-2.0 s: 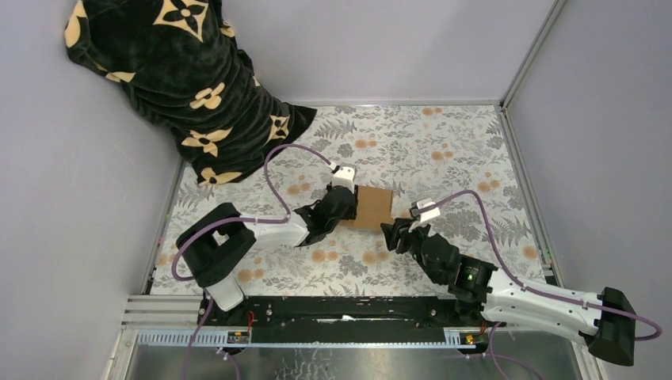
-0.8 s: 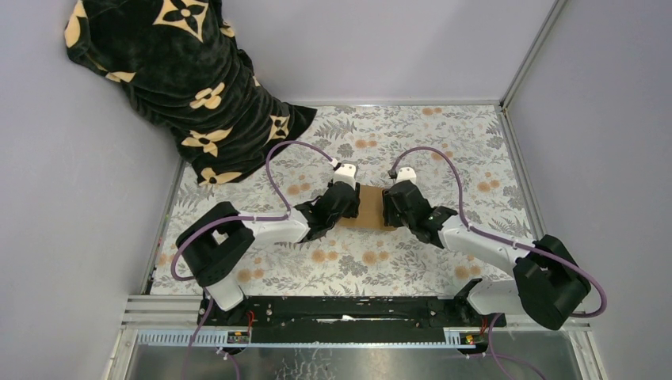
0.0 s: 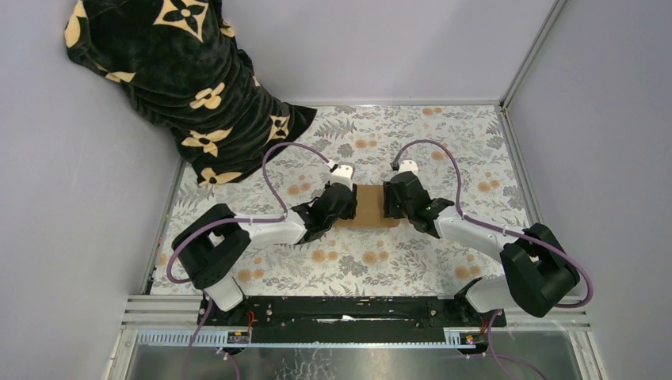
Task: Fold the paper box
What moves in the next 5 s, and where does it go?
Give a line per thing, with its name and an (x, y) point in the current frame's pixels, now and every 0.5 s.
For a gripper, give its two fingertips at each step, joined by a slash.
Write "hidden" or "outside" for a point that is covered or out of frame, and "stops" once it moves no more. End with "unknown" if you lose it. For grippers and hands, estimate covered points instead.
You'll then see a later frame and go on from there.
robot's left gripper: (347, 199)/(355, 201) (345, 197)/(356, 199) (322, 192)/(336, 193) (307, 200)/(331, 200) (316, 200)/(338, 201) (322, 205)/(343, 207) stops
robot's right gripper: (385, 206)/(397, 204) (384, 205)/(396, 203) (380, 198)/(403, 196) (374, 204)/(395, 203) (374, 200)/(394, 200) stops

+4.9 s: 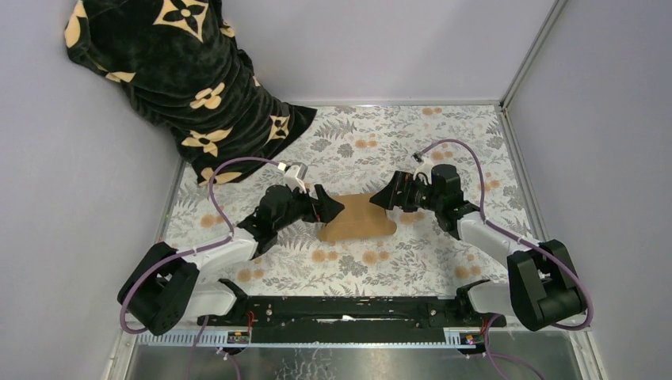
brown cardboard box: (357, 216) (357, 216) (357, 216) (356, 216) (355, 213) (353, 211) (351, 214) (346, 221) (343, 224) stops
robot's left gripper: (324, 203)/(344, 205) (323, 204)/(344, 207) (322, 213)/(343, 215) (325, 215)/(344, 217) (324, 214)/(344, 216) (323, 215)/(343, 216) (320, 213)/(341, 212) (317, 222)/(339, 220) (314, 219)/(336, 215) (313, 216)/(335, 210) (313, 210)/(335, 204)
robot's right gripper: (371, 199)/(388, 200) (371, 200)/(388, 202) (372, 204)/(388, 207) (370, 205)/(385, 207) (370, 203)/(384, 205) (370, 203)/(382, 206) (370, 203)/(381, 212) (369, 207)/(376, 222) (368, 206)/(373, 224) stops

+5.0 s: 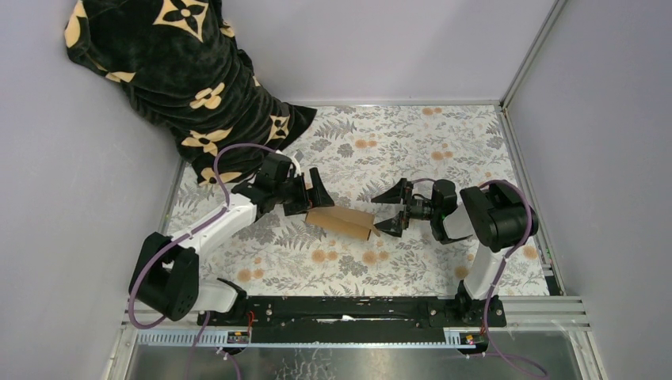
brown cardboard box: (340, 223) (342, 216) (344, 214) (349, 216) (353, 226) (353, 223) (351, 216) (350, 207) (351, 195) (353, 187) (352, 181)
robot's left gripper: (313, 210)/(335, 204) (315, 215)/(336, 208) (317, 217)/(337, 209) (319, 219)/(338, 208) (322, 227)/(339, 214) (324, 233)/(340, 218) (322, 218)/(336, 200) (322, 211)/(335, 192) (321, 195)/(333, 176) (321, 188)/(331, 169) (318, 184)/(328, 164)
robot's right gripper: (371, 200)/(371, 224) (376, 188)/(374, 212) (379, 182)/(376, 206) (383, 184)/(380, 207) (382, 198)/(384, 222) (381, 192)/(383, 217) (379, 182)/(382, 207) (378, 177)/(380, 202) (378, 167)/(380, 192) (382, 162)/(385, 186) (390, 159)/(393, 183)

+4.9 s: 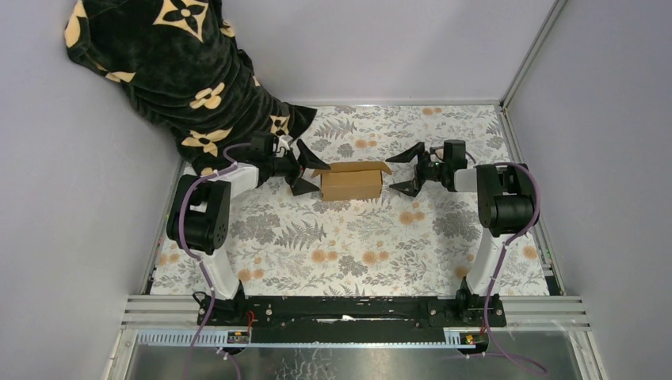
robot's left gripper: (319, 185)/(329, 166) (307, 171)/(319, 155) (283, 152)/(303, 142) (274, 147)/(297, 139) (273, 145)/(295, 139) (291, 151)/(311, 151) (287, 144)/(320, 149) (275, 129)/(305, 128) (289, 141)/(305, 141) (299, 154)/(308, 155) (298, 155)/(309, 156)
robot's right gripper: (387, 161)/(391, 184) (409, 145)/(420, 164) (400, 152)/(426, 154) (397, 124)/(424, 126) (396, 144)/(415, 144) (398, 161)/(408, 159) (389, 160)/(414, 155) (390, 154)/(415, 151) (392, 158)/(405, 155) (387, 163)/(399, 159) (387, 164)/(399, 159)

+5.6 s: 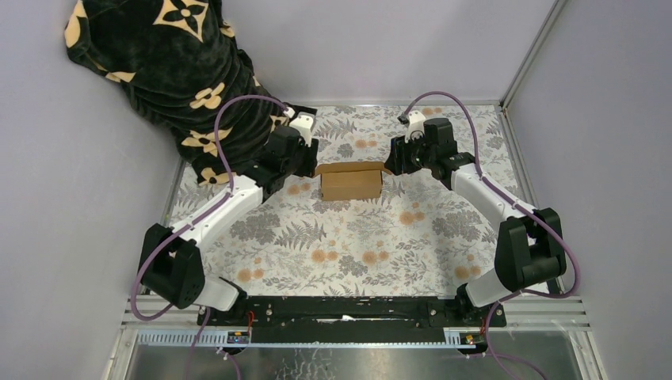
robot's left gripper: (303, 159)/(316, 162) (312, 164)/(319, 167) (313, 167)/(319, 169) (314, 168)/(319, 169) (315, 167)/(319, 168) (316, 167)/(319, 168) stops
robot's right gripper: (385, 165)/(396, 161) (385, 164)/(394, 161) (382, 164)/(391, 160) (381, 165)/(388, 162) (382, 165)/(388, 162) (382, 165)/(388, 162) (383, 164)/(387, 162) (382, 166)/(386, 164) stops

